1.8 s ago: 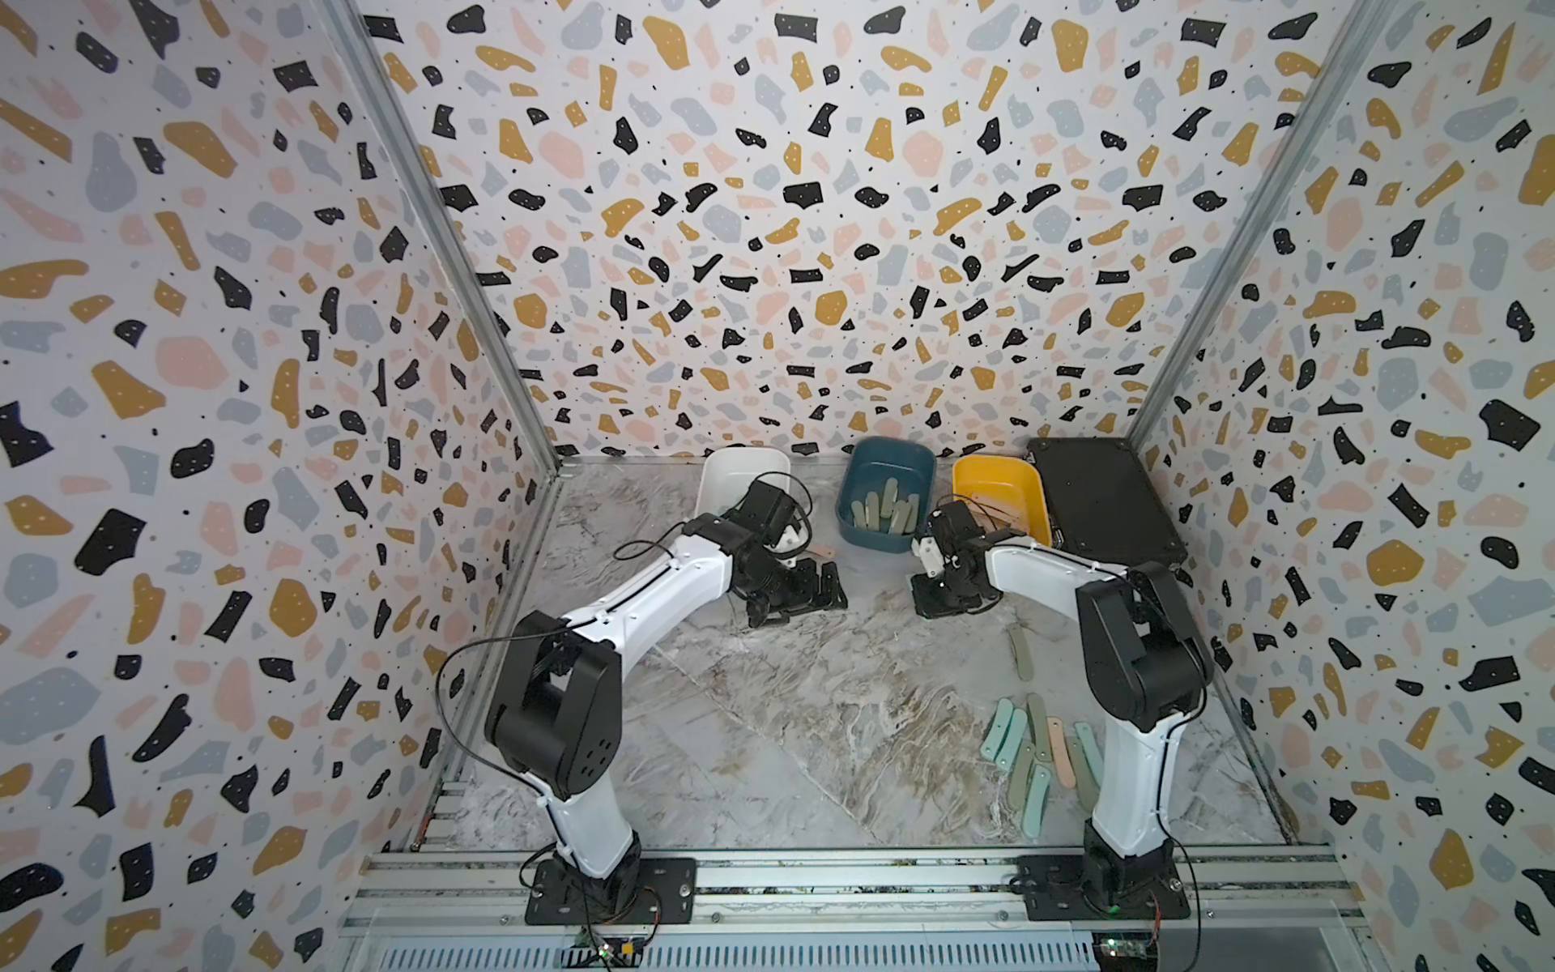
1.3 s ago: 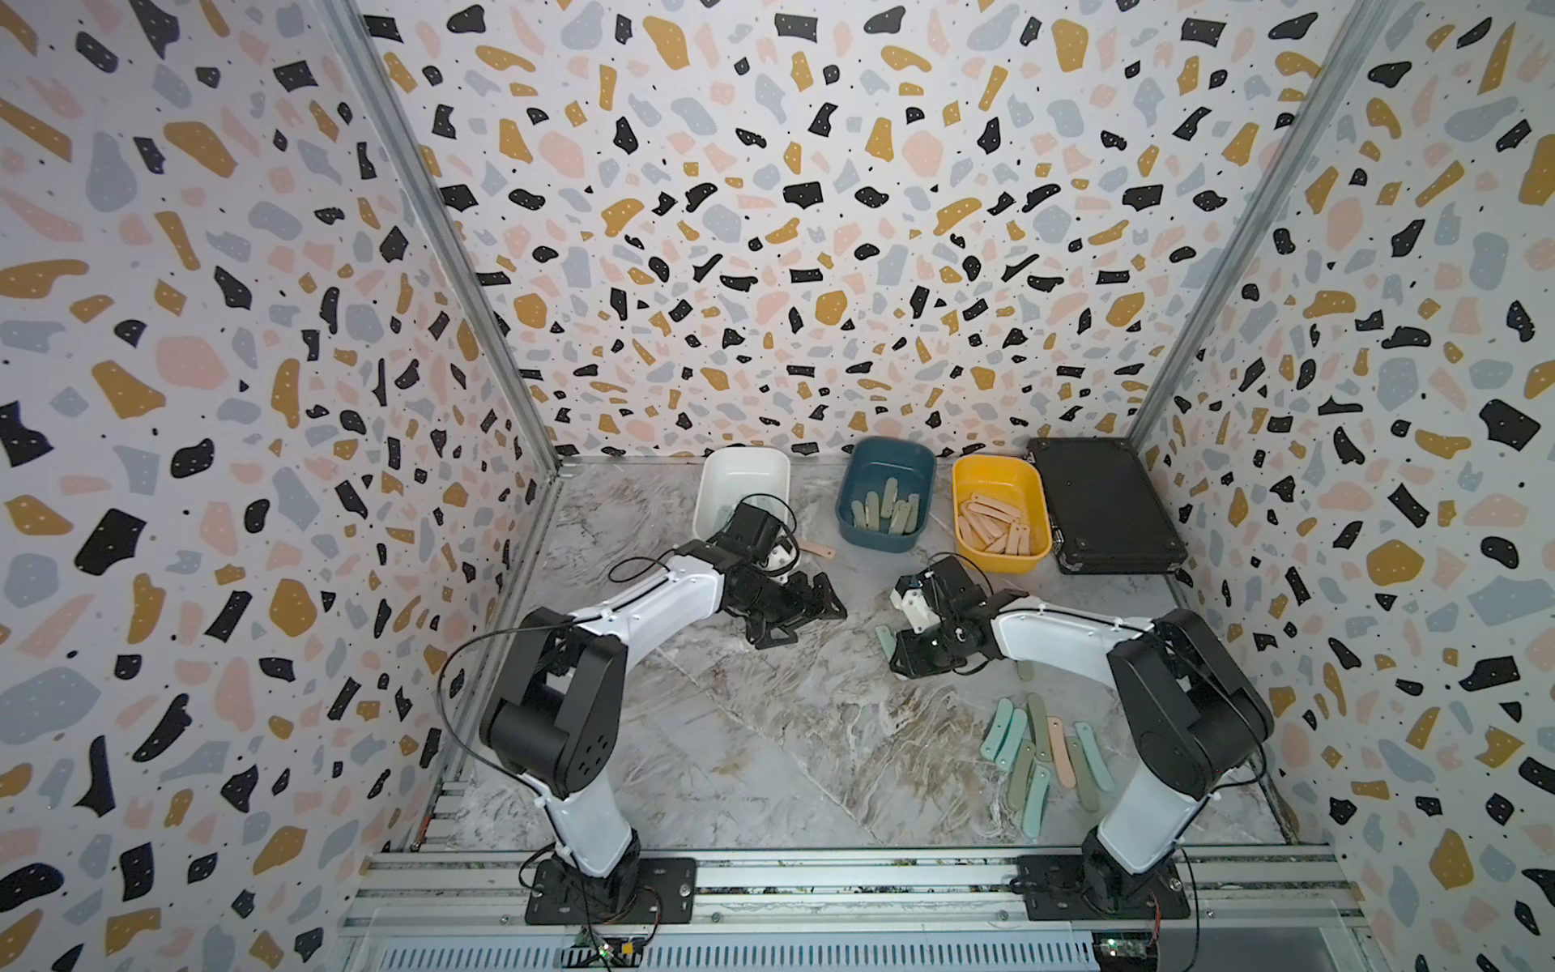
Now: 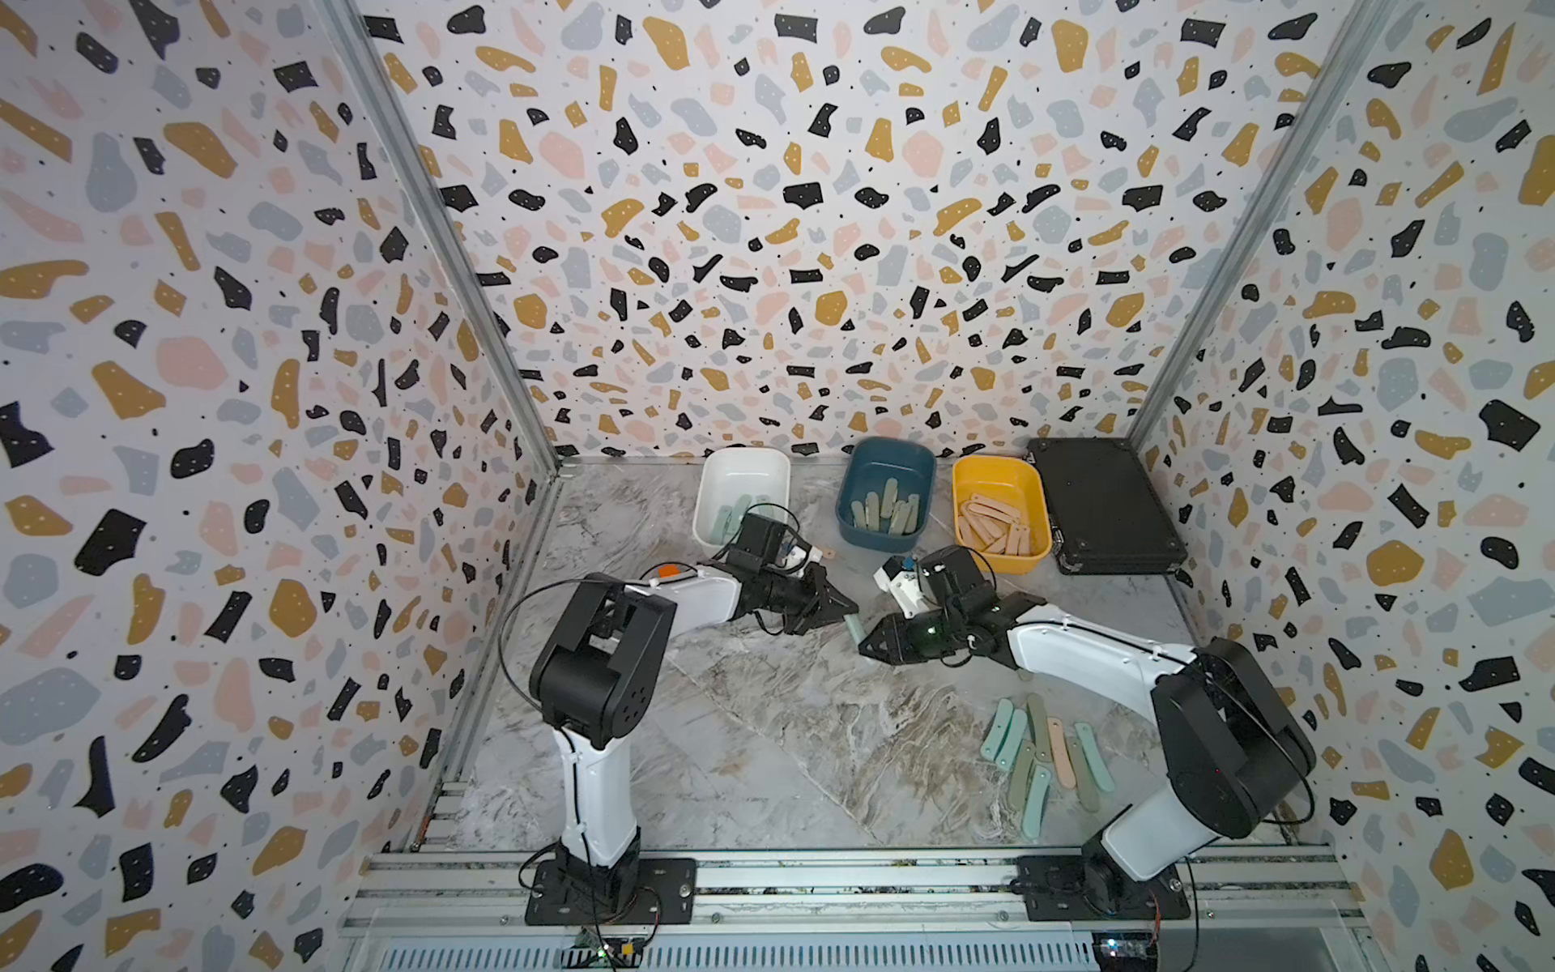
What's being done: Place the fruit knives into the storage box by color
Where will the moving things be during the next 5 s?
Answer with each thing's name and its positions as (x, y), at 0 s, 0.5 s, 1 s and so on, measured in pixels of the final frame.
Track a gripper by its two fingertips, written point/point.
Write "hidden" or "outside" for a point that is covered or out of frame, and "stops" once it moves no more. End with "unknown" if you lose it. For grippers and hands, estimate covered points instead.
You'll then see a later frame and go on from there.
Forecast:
mint green fruit knife: (858, 629) (781, 536) (754, 520) stops
olive green fruit knife: hidden (1020, 649) (1020, 649) (1020, 649) hidden hidden hidden hidden hidden hidden (900, 517)
left gripper: (843, 622)/(858, 607) (764, 529)/(777, 514) (731, 504)/(743, 490) (726, 517)/(746, 500) (729, 544)/(760, 524) (732, 573)/(775, 551) (734, 598)/(787, 573) stops
right gripper: (867, 656)/(860, 646) (896, 656)/(878, 638) (946, 650)/(936, 623) (998, 655)/(987, 635) (1011, 660)/(997, 644) (1014, 665)/(998, 650) (1001, 668)/(991, 656) (976, 627)/(966, 616) (951, 585)/(941, 576) (921, 537)/(911, 530) (905, 522)/(894, 515)

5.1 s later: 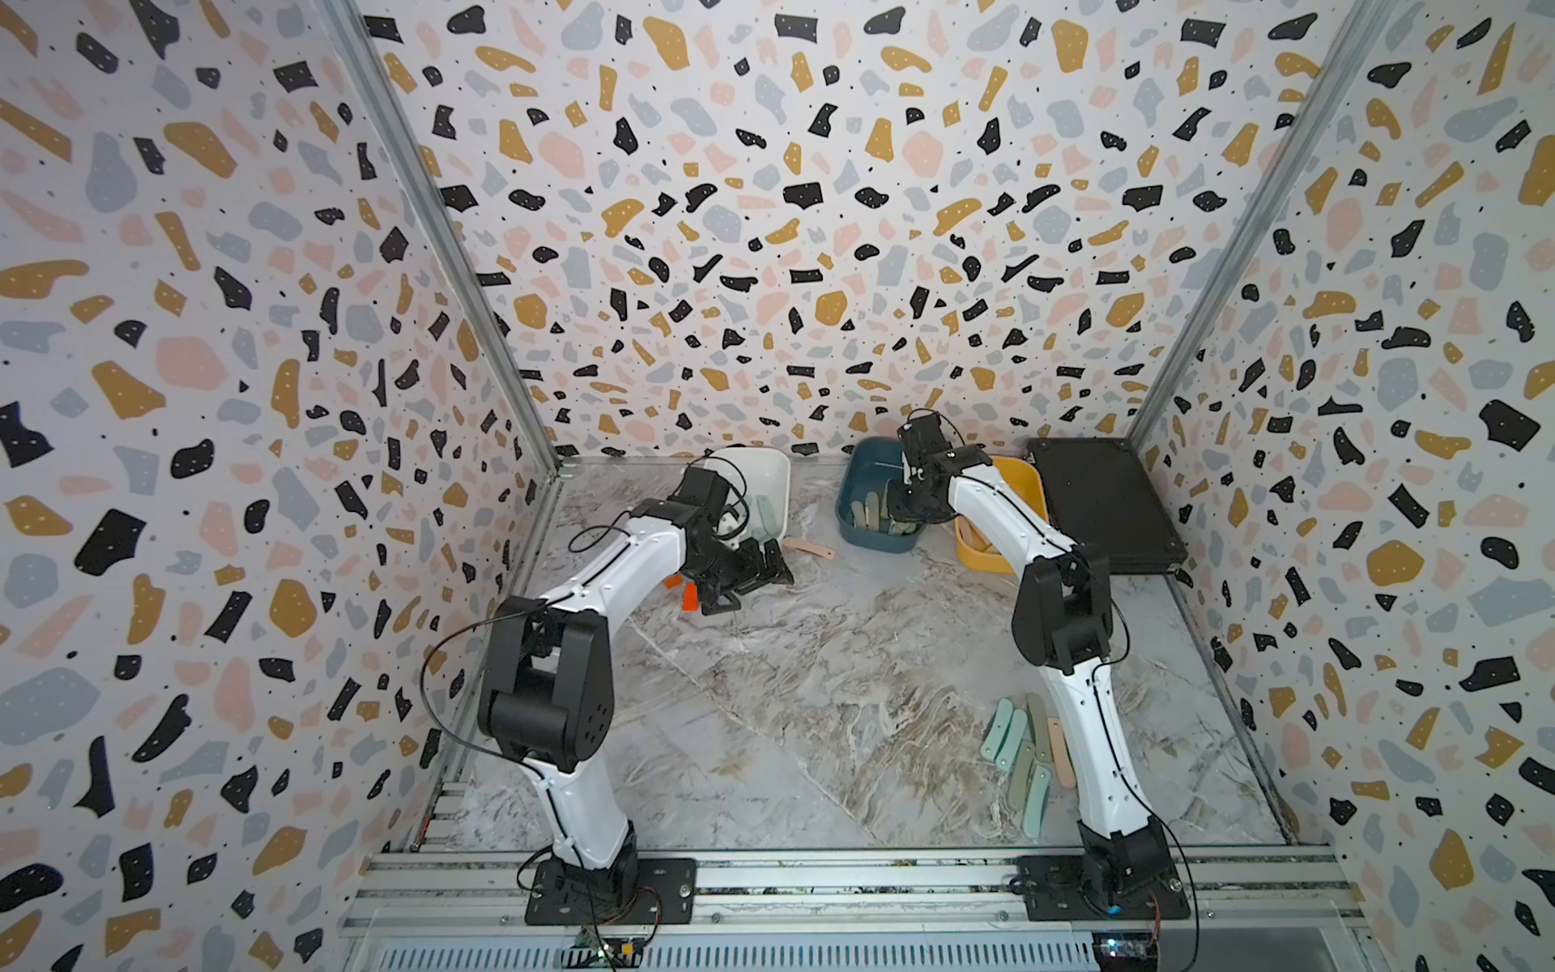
left gripper: (739, 605)/(792, 581) (739, 605)/(792, 581) (736, 612)/(792, 586) (717, 607)/(768, 576) (717, 618)/(770, 586) (717, 620)/(770, 588) (715, 629)/(768, 598) (712, 647)/(766, 614) stops
right gripper: (904, 522)/(892, 515) (923, 539)/(906, 532) (921, 535)/(901, 525) (819, 561)/(802, 544) (813, 559)/(796, 544) (815, 567)/(800, 554) (828, 602)/(813, 591) (845, 633)/(830, 624) (848, 641)/(837, 633) (843, 632)/(833, 625) (857, 617)/(847, 609)

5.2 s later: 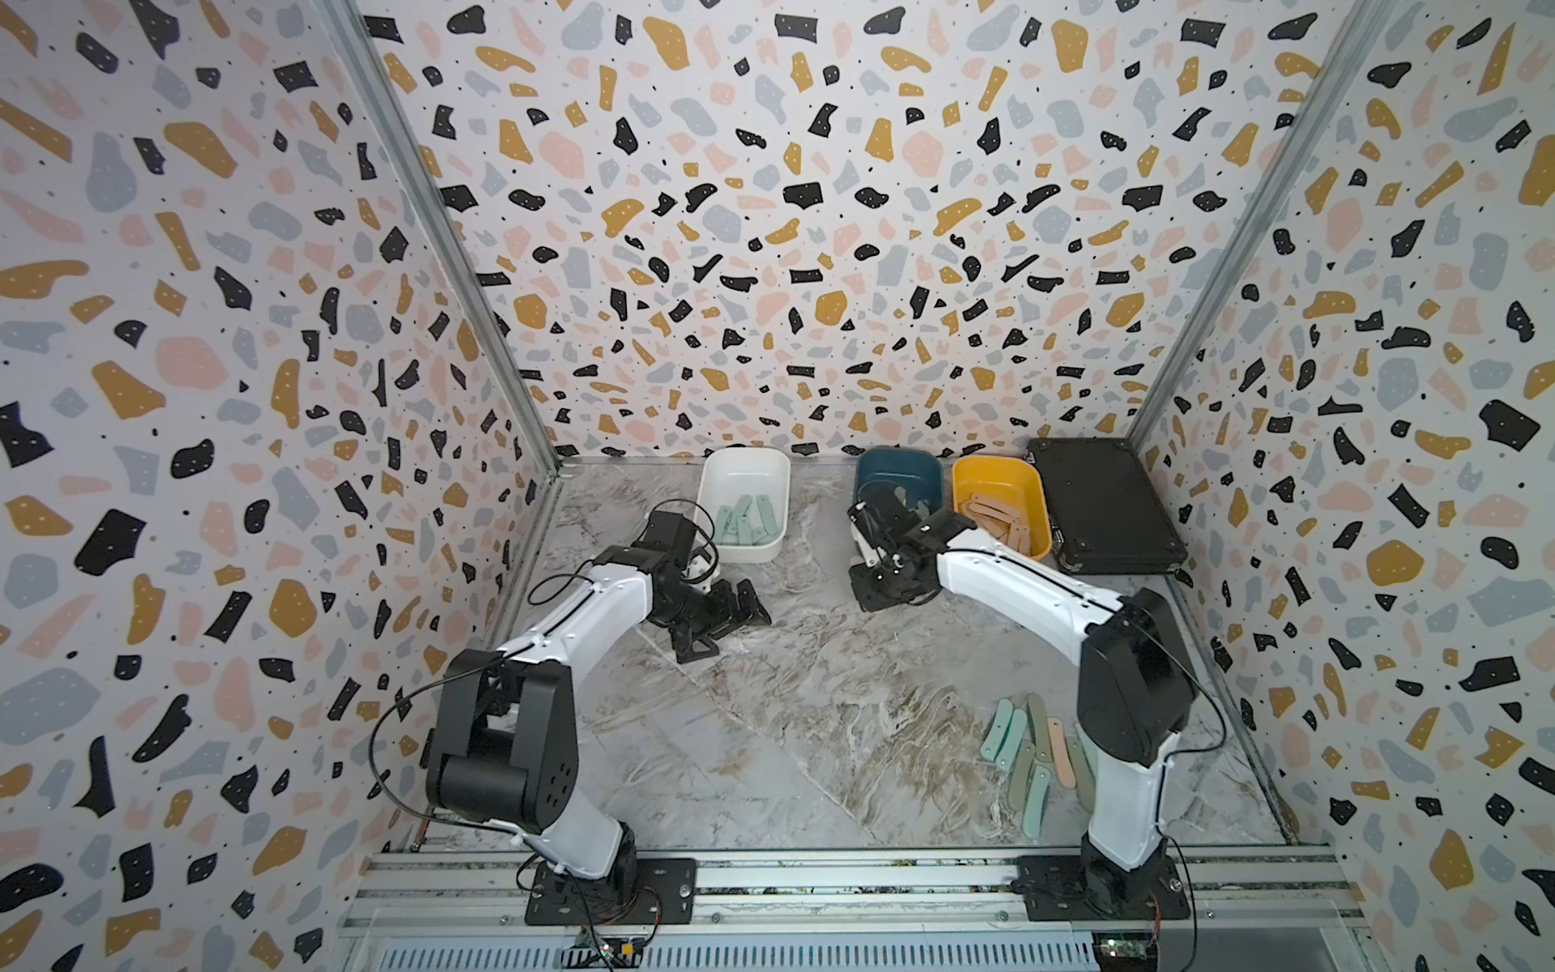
mint green fruit knife: (996, 729) (996, 729) hidden hidden hidden (969, 726) (911, 723) (875, 729) (858, 731) stops
mint green fruit knife: (1011, 739) (1011, 739) hidden hidden hidden (984, 739) (933, 740) (906, 747) (894, 751) stops
olive green fruit knife: (1037, 724) (1037, 724) (1037, 724) (1037, 724) (1030, 724) (1007, 724) (949, 723) (916, 732) (901, 736) stops
peach pink fruit knife: (1059, 753) (1059, 753) (1059, 753) (1059, 753) (1053, 754) (1032, 753) (975, 743) (941, 740) (926, 739) stops
olive green fruit knife: (1018, 778) (1018, 778) (1018, 778) (1018, 778) (1015, 779) (1002, 781) (968, 785) stops
olive green fruit knife: (1081, 773) (1081, 773) (1081, 773) (1081, 773) (1075, 773) (1054, 769) (999, 752) (964, 745) (948, 741) stops
mint green fruit knife: (1093, 756) (1093, 756) (1093, 756) (1093, 756) (1093, 756) (1093, 756) (1093, 756) (1093, 756) (1075, 755) (1044, 753) (1030, 756)
left gripper: (717, 651)/(770, 620) (781, 629)/(835, 610) (872, 683)/(917, 661) (969, 756)/(1003, 727) (964, 757)/(996, 742) (895, 717)/(932, 724) (855, 707)/(894, 711) (842, 704)/(883, 707) (838, 703)/(878, 706) stops
right gripper: (867, 610)/(858, 603) (971, 541)/(955, 532) (1030, 601)/(1012, 581) (1079, 692)/(1060, 661) (1087, 745)/(1061, 706) (1058, 761)/(1025, 721) (1014, 738)/(981, 704) (1051, 722)/(1015, 686) (1079, 738)/(1040, 696) (1088, 770)/(1053, 727) (1068, 764)/(1039, 737)

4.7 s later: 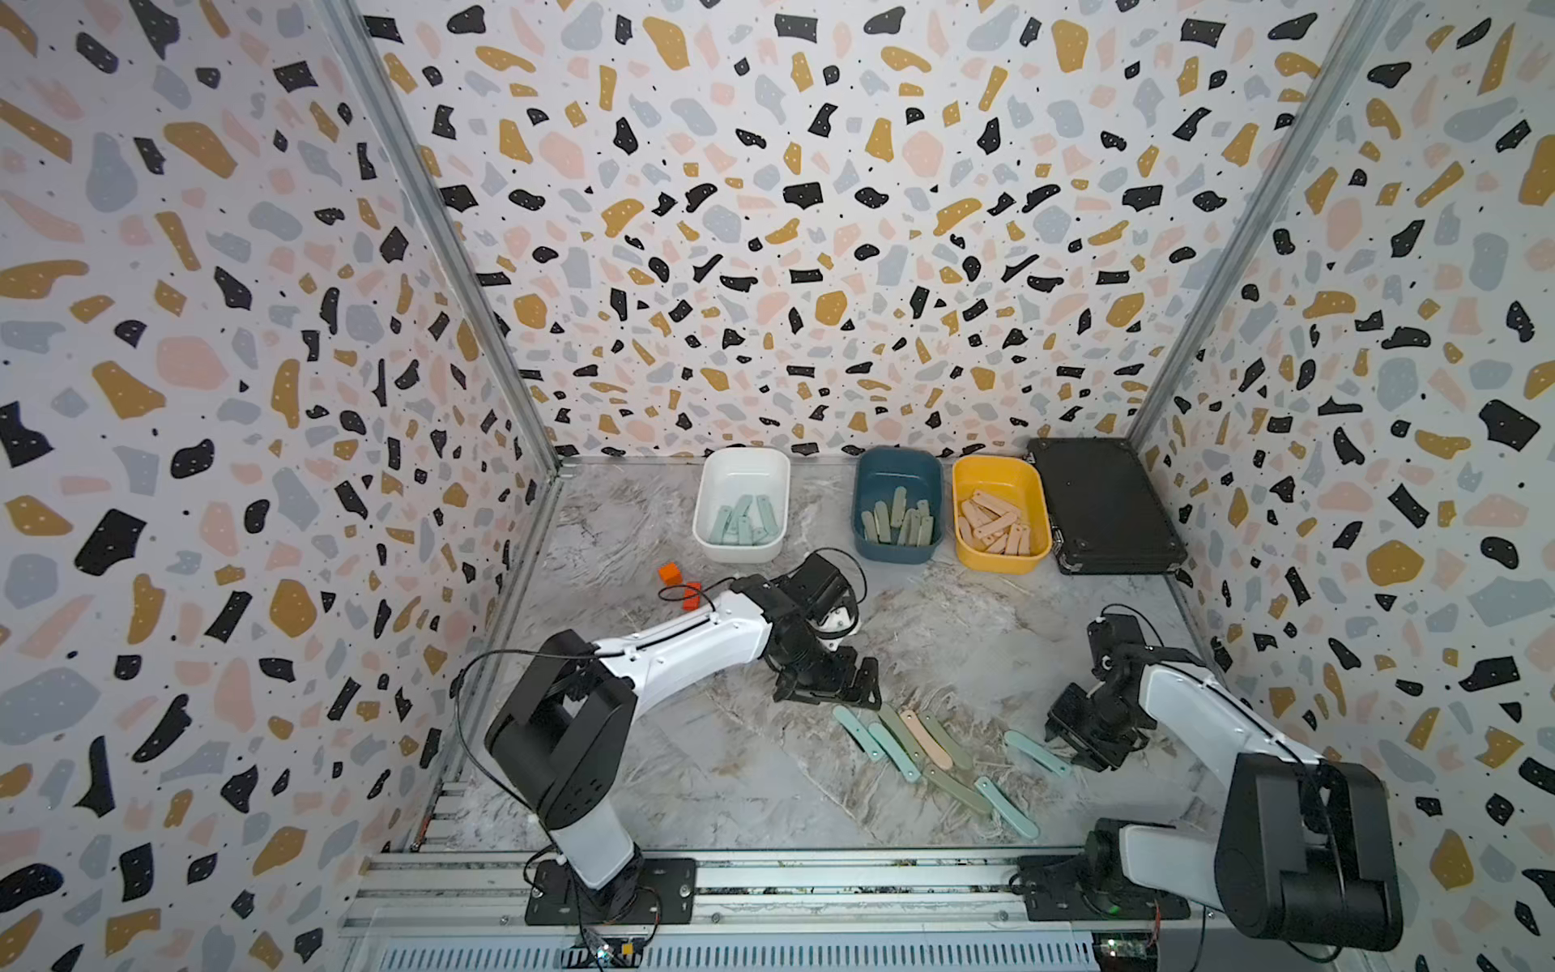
mint green fruit knife: (1006, 807) (1006, 807) (1006, 807) (1006, 807) (977, 803) stops
mint green fruit knife: (1037, 751) (1024, 761) (1010, 771) (1016, 778) (1008, 776) (962, 721) (914, 659) (898, 642) (842, 576) (766, 530) hidden
left gripper: (838, 702)/(877, 705) (823, 693)/(871, 690) (809, 684)/(866, 675) (812, 685)/(867, 676) (812, 685)/(867, 676) (838, 679)/(883, 667) (871, 674)/(898, 661) (884, 669)/(899, 659) (837, 609)/(849, 599) (761, 547)/(782, 540) (737, 544)/(773, 532)
right gripper: (1076, 763)/(1050, 734) (1060, 764)/(1030, 741) (1044, 765)/(1011, 748) (1030, 782)/(999, 765) (1019, 770)/(999, 760) (972, 716)/(958, 704) (924, 660)/(909, 646) (911, 646)/(894, 632) (936, 649)/(903, 626) (965, 667)/(925, 650) (971, 704)/(938, 693)

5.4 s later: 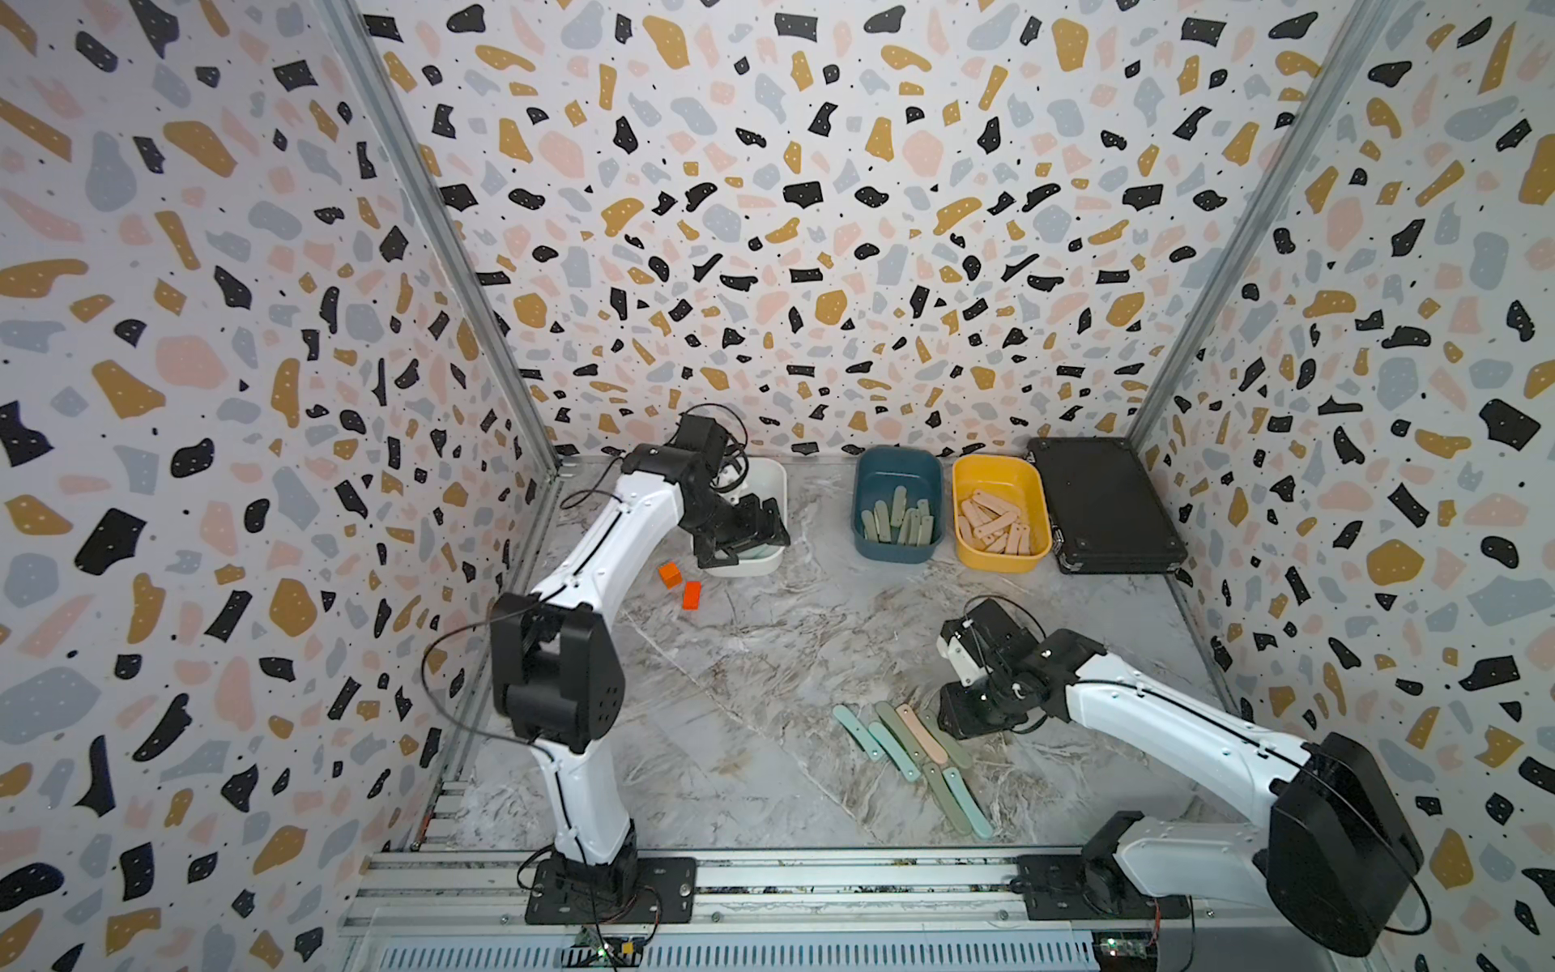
olive green fruit knife: (901, 736) (901, 736) hidden hidden hidden (893, 522) stops
left gripper: (739, 559)/(787, 539) (758, 612)/(812, 591) (770, 636)/(822, 612) (771, 639)/(824, 614) (774, 642)/(829, 617) (790, 676)/(848, 661) (805, 716)/(863, 715) (824, 726)/(873, 729) (825, 730)/(855, 734) (826, 712)/(841, 714) (772, 602)/(787, 603)
right gripper: (969, 736)/(943, 727) (938, 754)/(913, 740) (915, 752)/(897, 739) (905, 694)/(890, 684) (901, 612)/(889, 605) (912, 540)/(894, 533) (930, 572)/(905, 561) (948, 632)/(928, 615) (950, 640)/(929, 621) (955, 672)/(933, 652) (938, 750)/(914, 727)

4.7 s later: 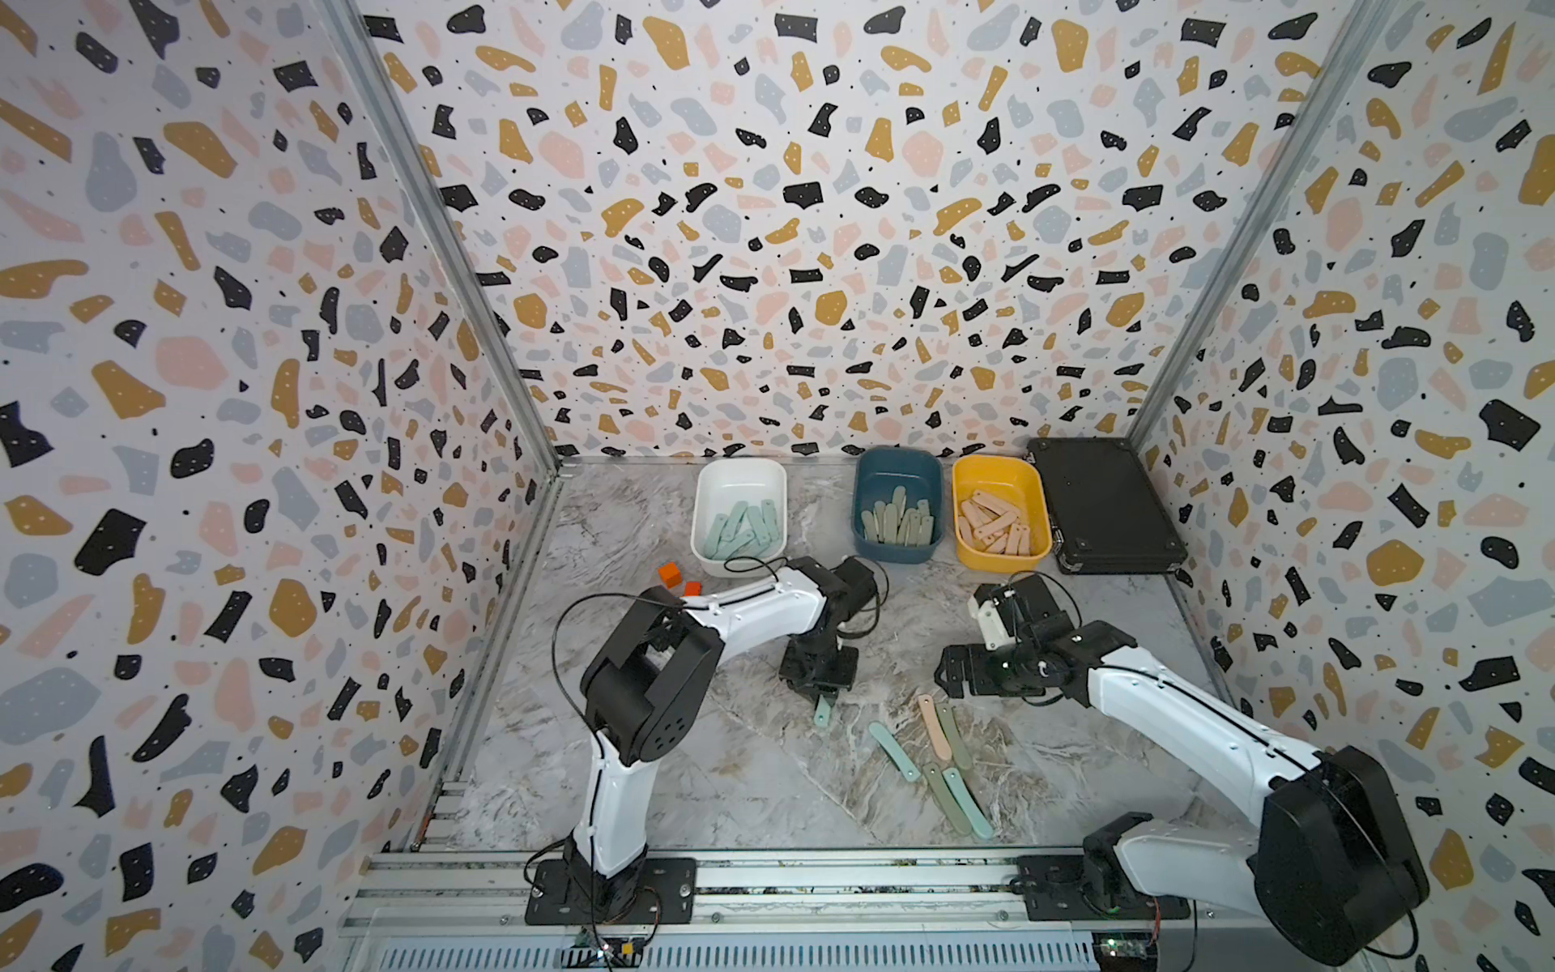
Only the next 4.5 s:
mint green fruit knife: (826, 702) hidden (736, 539) (736, 535) hidden (736, 535) stops
mint green fruit knife: (894, 751) (894, 751) (894, 751) (889, 753) (882, 756) (880, 759) (873, 754) (866, 738) (862, 729) (858, 721)
left gripper: (819, 695)/(833, 697) (741, 539)/(756, 539) (731, 542)/(748, 539) (730, 587)/(775, 580) (796, 678)/(850, 679) (859, 732)/(901, 739) (864, 731)/(884, 734) (859, 714)/(876, 717) (855, 708)/(872, 711) (851, 701)/(868, 706)
right gripper: (957, 695)/(935, 676) (926, 787)/(899, 761) (918, 804)/(889, 778) (920, 813)/(888, 785) (943, 805)/(912, 772) (987, 781)/(965, 743) (989, 783)/(971, 747) (985, 784)/(968, 747) stops

